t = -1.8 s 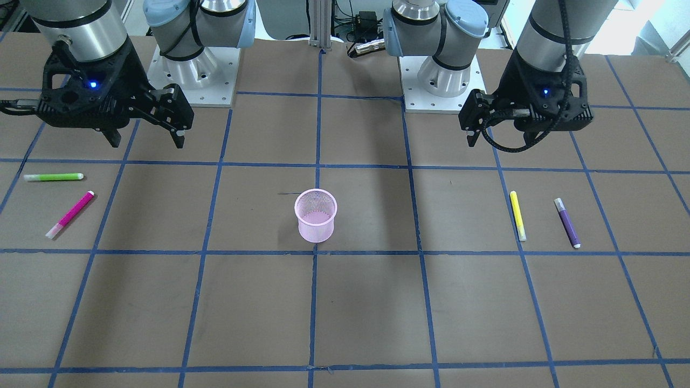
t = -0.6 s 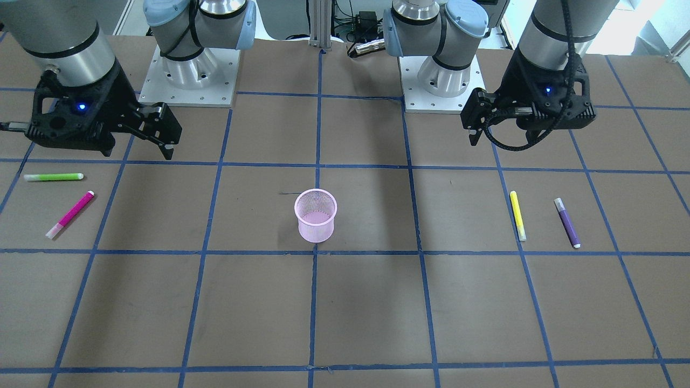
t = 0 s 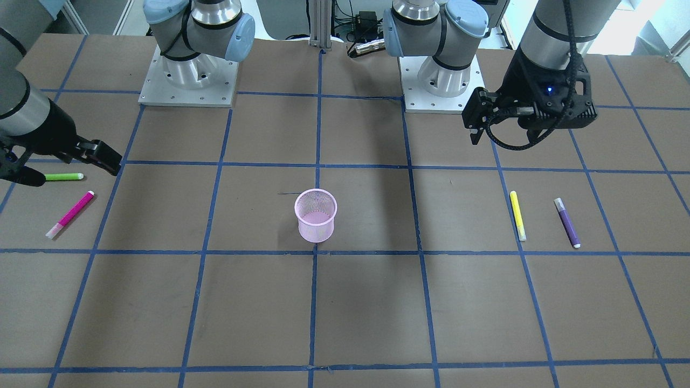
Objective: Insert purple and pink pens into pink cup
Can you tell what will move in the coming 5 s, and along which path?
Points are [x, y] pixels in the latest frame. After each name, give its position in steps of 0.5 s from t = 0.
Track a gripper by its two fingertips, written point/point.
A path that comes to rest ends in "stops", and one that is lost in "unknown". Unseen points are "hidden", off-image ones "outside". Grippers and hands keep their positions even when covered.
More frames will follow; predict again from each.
pink pen: [70, 214] [70, 214] [70, 214] [70, 214] [70, 214] [70, 214] [70, 214] [70, 214] [70, 214] [107, 208] [144, 201]
robot's left gripper: [526, 140]/[474, 142] [558, 147]/[509, 153] [609, 159]/[567, 169] [628, 175]/[592, 185] [620, 196]/[585, 205] [606, 217]/[573, 225] [597, 228]/[567, 236] [589, 232]/[562, 239] [584, 234]/[562, 240] [579, 236]/[562, 240] [575, 237]/[570, 238]
robot's right gripper: [117, 171]/[73, 159] [89, 187]/[47, 174] [93, 195]/[55, 182] [100, 199]/[65, 187] [102, 201]/[69, 189] [99, 200]/[73, 191] [97, 200]/[75, 192] [98, 200]/[77, 192] [94, 199]/[79, 194] [81, 192]/[75, 190] [105, 172]/[98, 169]

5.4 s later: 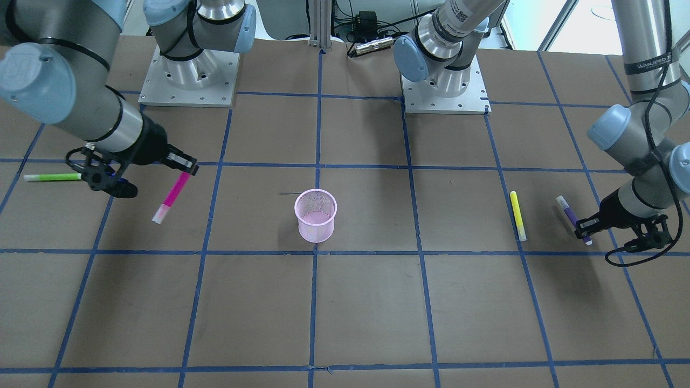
pink pen: [172, 195] [252, 197] [326, 198] [326, 196] [326, 194] [326, 196] [322, 205] [319, 213] stops
purple pen: [574, 220] [583, 215] [591, 210] [584, 213] [577, 215] [572, 218] [571, 222] [563, 225] [498, 228] [433, 230] [374, 228]
robot's left gripper: [581, 235]/[576, 236] [593, 230]/[587, 231] [601, 227]/[594, 228] [588, 232]/[580, 234] [584, 233]/[577, 235] [584, 233]/[576, 235] [583, 235]/[575, 237] [579, 243]/[571, 244] [523, 253]/[515, 256] [441, 254]/[432, 256] [372, 239]/[363, 240]
robot's right gripper: [195, 170]/[189, 167] [310, 168]/[305, 164] [345, 182]/[340, 177] [346, 183]/[342, 177] [348, 176]/[345, 171] [346, 176]/[341, 169] [328, 191]/[313, 169] [287, 192]/[254, 170] [220, 181]/[173, 167] [186, 174]/[131, 165] [172, 168]/[116, 161]

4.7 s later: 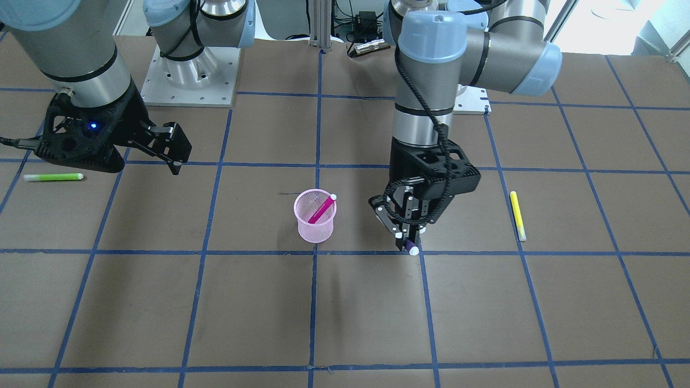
purple pen: [406, 231] [353, 226] [335, 219] [328, 214] [324, 212] [319, 214] stops
robot's left gripper: [412, 247]/[403, 249] [352, 238]/[343, 240] [333, 233]/[325, 235] [330, 223]/[323, 225] [325, 220]/[317, 222] [324, 222]/[317, 224] [333, 217]/[306, 225] [341, 212]/[299, 222] [388, 213]/[341, 221] [463, 187]/[413, 190] [501, 159]/[451, 158]
robot's right gripper: [177, 170]/[121, 162] [172, 166]/[116, 160] [171, 159]/[112, 158] [168, 157]/[109, 157] [164, 158]/[105, 158] [166, 158]/[107, 158] [165, 158]/[106, 158] [165, 159]/[106, 159] [172, 155]/[113, 156] [183, 151]/[125, 153] [181, 150]/[123, 153]

